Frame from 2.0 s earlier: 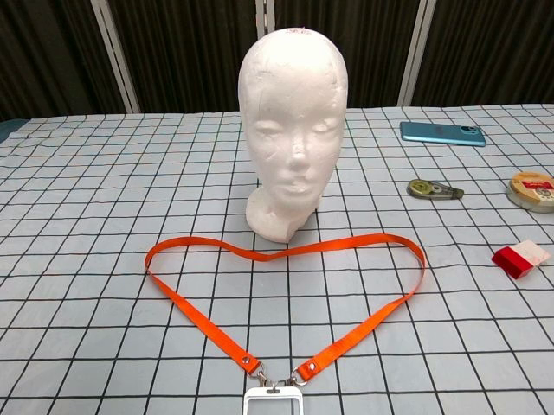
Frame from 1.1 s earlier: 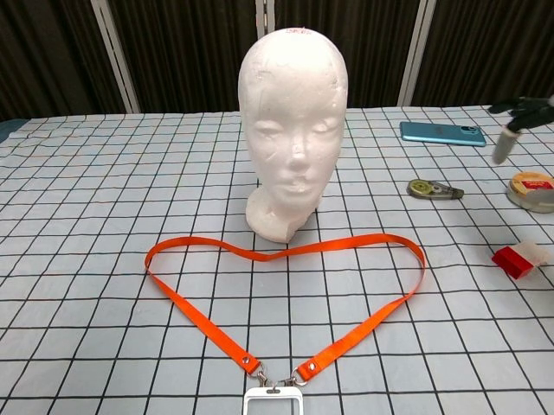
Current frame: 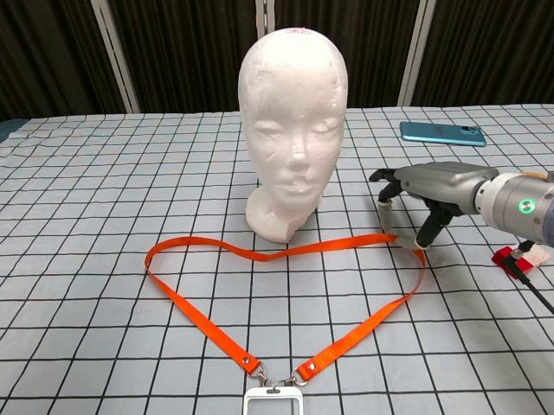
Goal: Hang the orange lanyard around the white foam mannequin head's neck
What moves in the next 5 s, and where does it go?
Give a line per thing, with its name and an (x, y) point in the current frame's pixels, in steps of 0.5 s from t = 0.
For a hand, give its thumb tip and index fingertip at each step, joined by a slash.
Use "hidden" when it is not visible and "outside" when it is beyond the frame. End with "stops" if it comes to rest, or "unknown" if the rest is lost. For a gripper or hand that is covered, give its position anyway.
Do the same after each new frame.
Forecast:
orange lanyard with badge holder: (284, 313) (284, 313) (284, 314) (284, 313) (285, 311) (286, 311) (286, 311) (287, 311) (287, 310) (286, 292) (286, 251)
left robot hand: outside outside outside outside (92, 220)/(109, 189) (172, 230)/(183, 213) (204, 252)/(216, 239) (206, 242)/(212, 240) (193, 234)/(200, 232) (160, 201)/(169, 198) (144, 127)/(154, 123)
right robot hand: (396, 240)/(387, 232) (393, 239)/(386, 233) (393, 243)/(390, 239) (396, 227)/(392, 224) (401, 218)/(398, 215) (404, 217)/(401, 214) (403, 217)/(400, 214) (407, 218)/(403, 214) (408, 219)/(404, 215) (420, 202)/(414, 199) (436, 131)/(428, 129)

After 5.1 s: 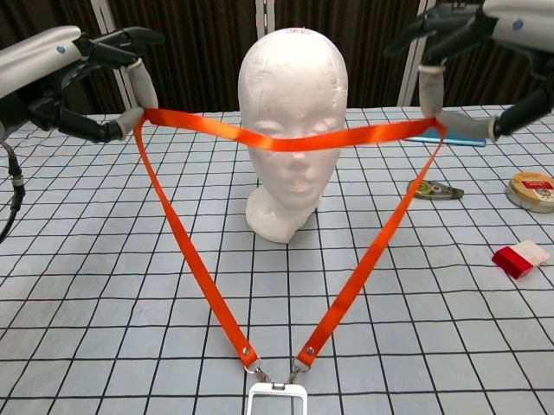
orange lanyard with badge holder: (287, 243) (304, 194) (310, 137) (310, 131) (312, 132) (311, 207) (310, 213) stops
left robot hand: (141, 112)/(151, 108) (162, 70)/(170, 65) (183, 35)/(190, 29) (176, 41)/(183, 35) (185, 58)/(190, 52) (195, 87)/(186, 21) (124, 94)/(125, 10) (10, 137)/(25, 35) outside outside outside
right robot hand: (439, 117)/(431, 115) (433, 31)/(425, 30) (429, 0)/(422, 0) outside (408, 0)/(403, 0) (406, 36)/(408, 0) (454, 21)/(461, 0) (501, 70)/(503, 38) (479, 201)/(404, 198) (390, 245)/(328, 237) (386, 263)/(326, 253)

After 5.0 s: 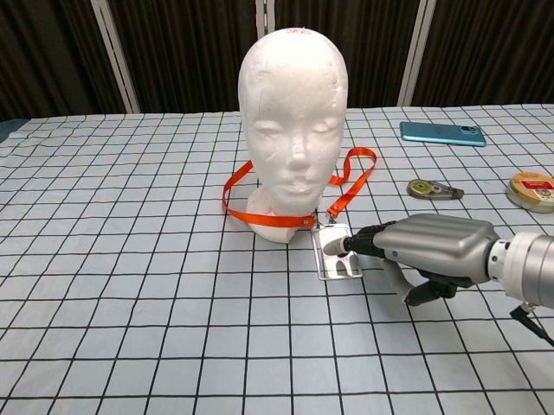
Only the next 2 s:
orange lanyard with badge holder: (310, 213) (313, 223) (323, 258) (334, 286) (338, 295)
right robot hand: (385, 261)/(325, 251) (395, 290)/(334, 286) (426, 352)/(349, 350) (462, 383)/(372, 389) (518, 282)/(449, 264)

